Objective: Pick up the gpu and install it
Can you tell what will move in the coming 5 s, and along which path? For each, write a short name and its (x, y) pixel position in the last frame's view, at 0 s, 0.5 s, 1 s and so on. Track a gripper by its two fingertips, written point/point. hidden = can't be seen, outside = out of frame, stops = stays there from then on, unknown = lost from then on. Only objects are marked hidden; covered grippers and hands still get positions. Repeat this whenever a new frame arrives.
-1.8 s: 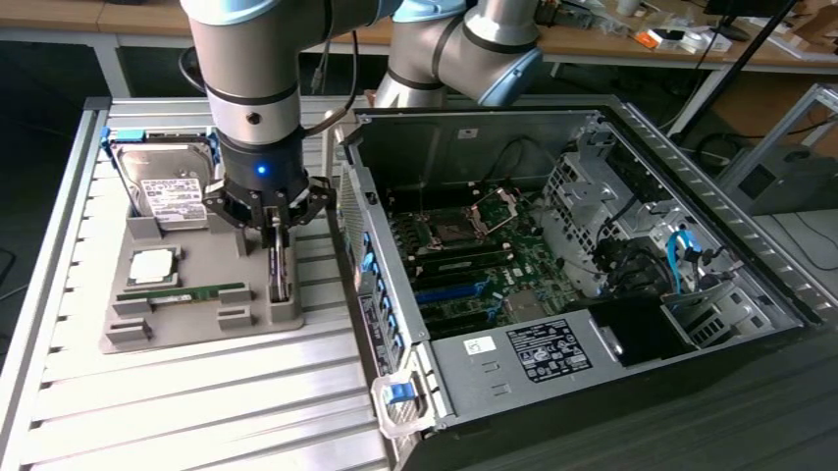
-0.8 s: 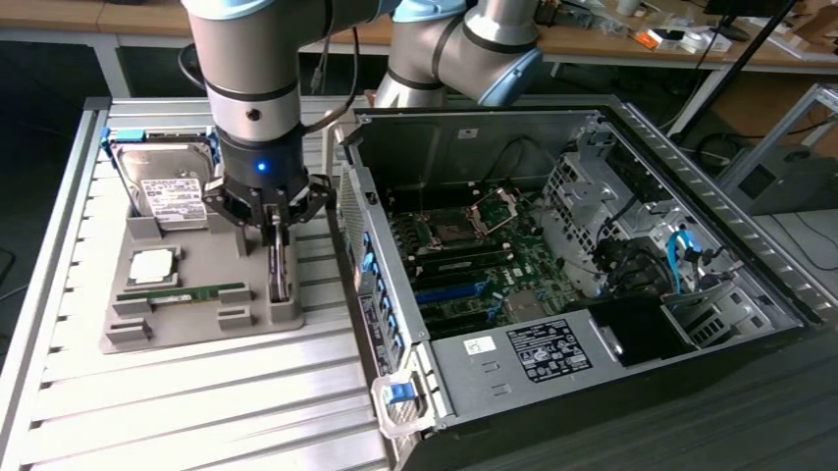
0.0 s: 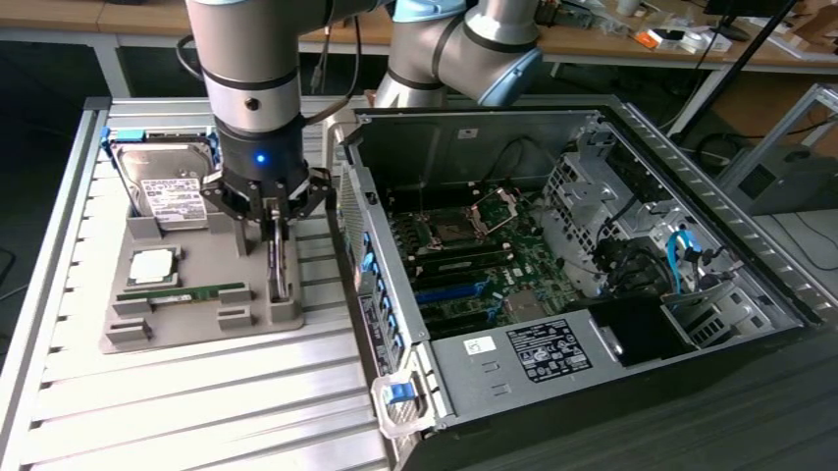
graphics card: (276, 251) (276, 248) (276, 245) (275, 242) (275, 239) (274, 236) (274, 232) (274, 229) (274, 226) (273, 221) (273, 217)
gripper: (281, 234)/(266, 235) (281, 231)/(266, 231) (281, 228)/(266, 229) (281, 225)/(266, 226) (280, 222)/(265, 222) (280, 218)/(265, 219) (280, 215)/(265, 215) (280, 210)/(264, 211) (279, 206)/(264, 207) (279, 202)/(263, 203) (279, 198)/(263, 199)

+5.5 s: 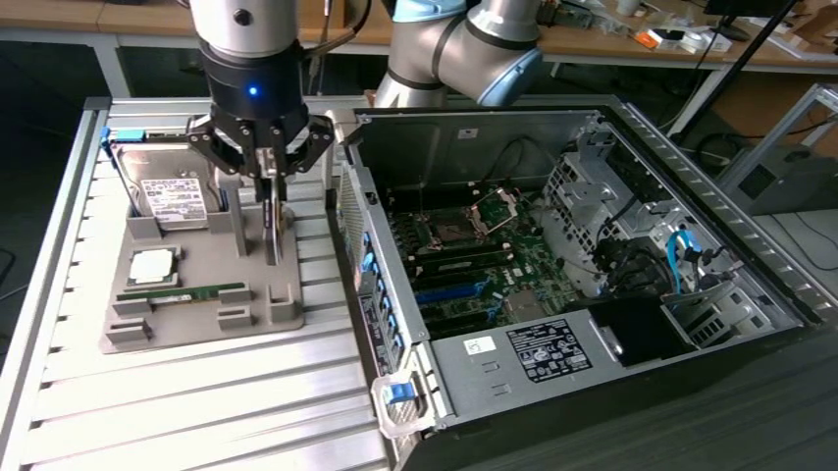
graphics card: (272, 213) (271, 210) (271, 206) (271, 201) (271, 197) (270, 193) (269, 188) (269, 183) (268, 178) (268, 173) (268, 165)
gripper: (279, 194)/(262, 195) (278, 191)/(262, 191) (278, 187)/(262, 187) (278, 183)/(261, 184) (278, 179)/(261, 179) (277, 175)/(260, 176) (277, 171)/(260, 171) (277, 165)/(259, 166) (276, 160)/(259, 160) (276, 155)/(258, 155) (275, 147)/(257, 147)

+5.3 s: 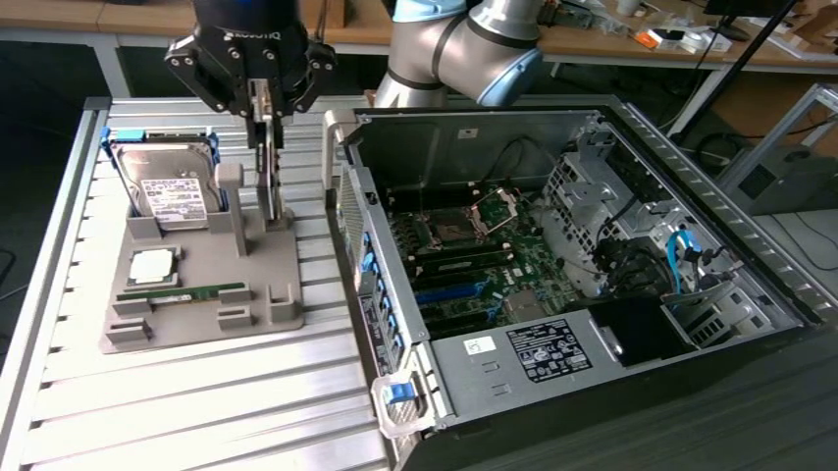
graphics card: (267, 161) (266, 155) (266, 149) (265, 143) (264, 137) (264, 138) (268, 139) (276, 141) (284, 143) (292, 145) (299, 147)
gripper: (275, 142)/(257, 142) (274, 134)/(256, 134) (274, 127)/(255, 127) (274, 121)/(255, 120) (273, 119)/(254, 118) (274, 119)/(255, 119) (278, 123)/(259, 122) (286, 124)/(267, 123) (292, 125)/(273, 125) (299, 127)/(280, 127) (305, 129)/(286, 129)

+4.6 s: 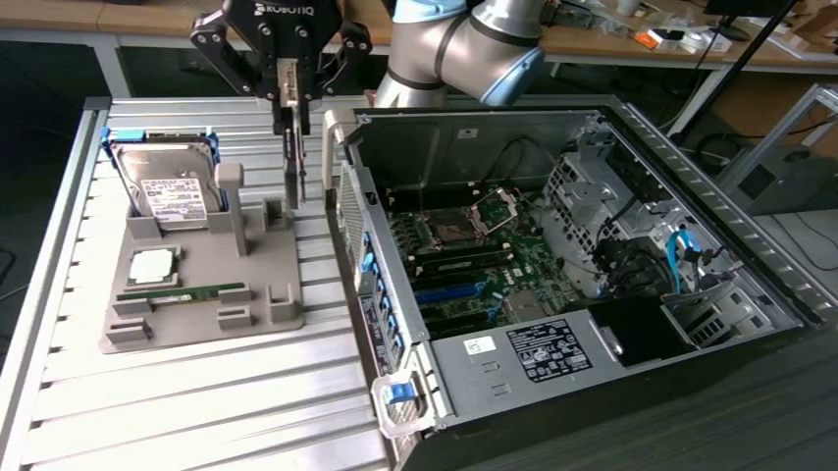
graphics card: (293, 145) (300, 147) (306, 149) (317, 151) (329, 152) (343, 152) (358, 151) (375, 150) (390, 150) (405, 152) (418, 153)
gripper: (301, 128)/(282, 128) (306, 130)/(287, 130) (313, 132)/(294, 132) (322, 133)/(303, 133) (334, 134)/(315, 134) (348, 134)/(330, 134) (361, 134)/(343, 134) (376, 135)/(359, 135) (391, 135)/(374, 135) (405, 135)/(388, 135) (420, 135)/(403, 135)

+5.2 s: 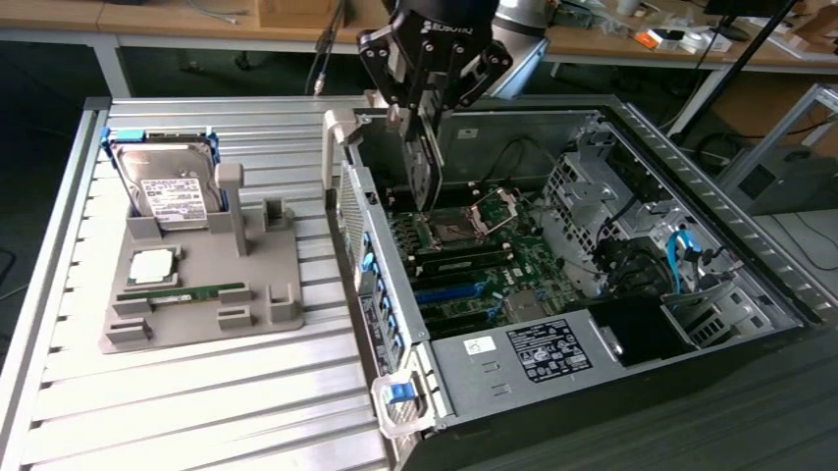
graphics card: (423, 153) (438, 155) (454, 157) (474, 159) (493, 160) (509, 161) (522, 165) (532, 171) (542, 177) (554, 185) (560, 190)
gripper: (426, 135)/(410, 135) (438, 138)/(421, 138) (452, 141)/(436, 140) (477, 142)/(461, 141) (496, 142)/(481, 142) (516, 143)/(501, 142) (527, 147)/(513, 147) (537, 155)/(523, 154) (548, 164)/(534, 163) (562, 174)/(549, 173) (571, 178)/(558, 178)

